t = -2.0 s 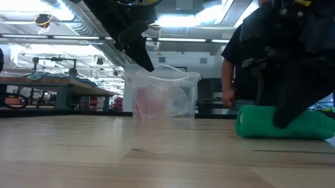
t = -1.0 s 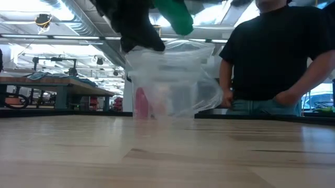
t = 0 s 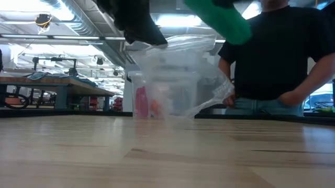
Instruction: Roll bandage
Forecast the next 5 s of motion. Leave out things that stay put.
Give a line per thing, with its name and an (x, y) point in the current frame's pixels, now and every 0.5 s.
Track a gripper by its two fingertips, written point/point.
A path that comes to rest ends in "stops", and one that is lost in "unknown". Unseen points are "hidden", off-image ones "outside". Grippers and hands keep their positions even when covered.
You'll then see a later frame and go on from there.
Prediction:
green bandage roll: (216, 13) (193, 2) (180, 21) (189, 34) (187, 14) (191, 26) (197, 50) (197, 56) (198, 62) (197, 62) (196, 63)
clear zip bag: (178, 79) (188, 77) (189, 51) (181, 48) (196, 60) (179, 44) (189, 53) (192, 62) (198, 85) stops
robot's left gripper: (166, 47)/(166, 46) (173, 48)/(173, 48) (182, 28)/(182, 28) (182, 27)/(182, 27) (181, 26)/(181, 26) (182, 8)/(182, 8) (186, 8)/(186, 8) (182, 23)/(182, 22) (164, 48)/(164, 46) (157, 70)/(156, 72) (167, 71)/(166, 72)
robot's right gripper: (209, 2)/(206, 3) outside (177, 12)/(175, 10) (186, 32)/(185, 27) (191, 18)/(186, 8) (189, 31)/(186, 24) (193, 50)/(191, 48) (191, 55)/(191, 53) (192, 59)/(191, 57) (189, 61)/(188, 59) (188, 60)/(187, 59)

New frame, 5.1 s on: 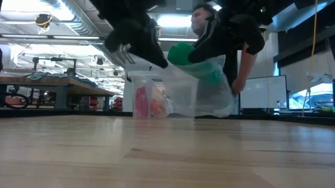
green bandage roll: (196, 63) (197, 70) (195, 101) (195, 105) (193, 105) (190, 106) (187, 106) (185, 105) (183, 105) (186, 105) (187, 106)
clear zip bag: (195, 86) (187, 77) (193, 81) (197, 84) (196, 84) (194, 85) (192, 84) (190, 82) (189, 82) (192, 85) (192, 85)
robot's left gripper: (166, 65)/(166, 65) (174, 44)/(174, 44) (167, 54)/(167, 54) (166, 55)/(166, 55) (168, 57)/(168, 57) (175, 49)/(175, 48) (176, 40)/(176, 40) (179, 36)/(179, 35) (155, 41)/(154, 39) (165, 40)/(165, 39) (165, 40)/(165, 40)
robot's right gripper: (188, 61)/(187, 59) (191, 68)/(189, 66) (195, 53)/(191, 55) (222, 36)/(214, 43) (211, 37)/(208, 46) (192, 37)/(191, 39) (187, 50)/(185, 53) (187, 53)/(186, 54) (188, 56)/(188, 56) stops

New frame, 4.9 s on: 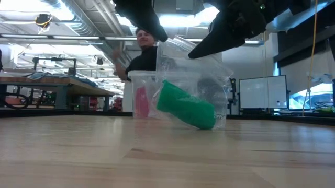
green bandage roll: (186, 105) (188, 106) (188, 106) (189, 106) (197, 109) (207, 111) (218, 113) (218, 113) (209, 112) (200, 111) (198, 112)
clear zip bag: (192, 85) (193, 85) (193, 85) (195, 86) (200, 88) (206, 91) (216, 93) (216, 95) (209, 93) (203, 91) (199, 98)
robot's left gripper: (165, 40)/(165, 40) (165, 40)/(165, 40) (165, 39)/(165, 39) (165, 39)/(165, 39) (166, 40)/(166, 40) (164, 40)/(164, 40) (176, 38)/(176, 37) (184, 55)/(186, 56) (182, 53)/(182, 53) (176, 51)/(176, 51) (168, 55)/(168, 55)
robot's right gripper: (189, 58)/(189, 58) (196, 36)/(195, 40) (171, 35)/(170, 39) (168, 34)/(168, 36) (171, 40)/(171, 41) (188, 56)/(188, 55) (188, 55)/(188, 55) (188, 56)/(188, 56) (188, 55)/(187, 55) (192, 60)/(192, 60) (230, 65)/(230, 65)

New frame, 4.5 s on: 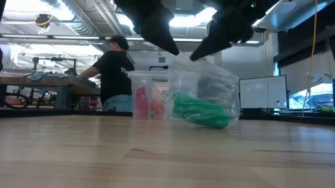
green bandage roll: (200, 111) (198, 112) (196, 113) (193, 114) stops
clear zip bag: (203, 91) (199, 98) (196, 106) (192, 113) stops
robot's left gripper: (176, 51)/(176, 51) (168, 55)/(168, 55) (169, 51)/(169, 52) (150, 27)/(153, 28) (133, 40)/(140, 40) (133, 48)/(139, 49) (140, 54)/(145, 54) (153, 67)/(158, 68) (147, 80)/(152, 81) (144, 83)/(150, 84) (145, 66)/(150, 67)
robot's right gripper: (192, 60)/(192, 60) (230, 65)/(230, 65) (238, 64)/(235, 64) (233, 41)/(230, 44) (209, 56)/(215, 57) (203, 50)/(209, 50) (194, 70)/(200, 72) (195, 76)/(201, 76) (202, 82)/(208, 82) (217, 92)/(223, 89) (202, 64)/(207, 65)

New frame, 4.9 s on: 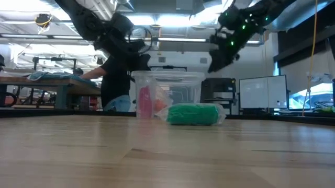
robot's left gripper: (145, 75)/(150, 76) (132, 71)/(137, 72) (121, 80)/(126, 83) (119, 75)/(125, 76) (123, 76)/(128, 75) (126, 76)/(132, 72) (130, 82)/(136, 76) (133, 80)/(139, 73) (133, 75)/(138, 69) (128, 79)/(134, 74) (130, 80)/(136, 75)
robot's right gripper: (210, 74)/(215, 72) (184, 72)/(189, 73) (186, 79)/(191, 80) (186, 75)/(190, 76) (206, 61)/(211, 66) (200, 72)/(205, 82) (195, 73)/(200, 83) (196, 68)/(200, 79) (198, 68)/(202, 79) (197, 67)/(202, 78) (195, 71)/(200, 81)

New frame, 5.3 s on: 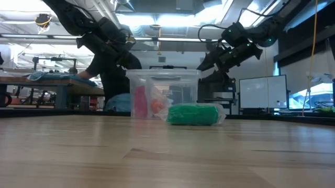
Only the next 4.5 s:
clear lidded plastic box: (163, 93) (164, 93) (165, 93) (165, 92) (164, 91) (164, 92) (164, 92) (162, 89) (162, 85) (162, 86)
robot's right gripper: (194, 72)/(200, 81) (196, 69)/(202, 79) (199, 70)/(205, 79) (195, 69)/(200, 80) (194, 62)/(199, 73) (197, 67)/(203, 78) (197, 65)/(203, 76) (192, 57)/(196, 68) (184, 49)/(188, 59) (183, 50)/(188, 61)

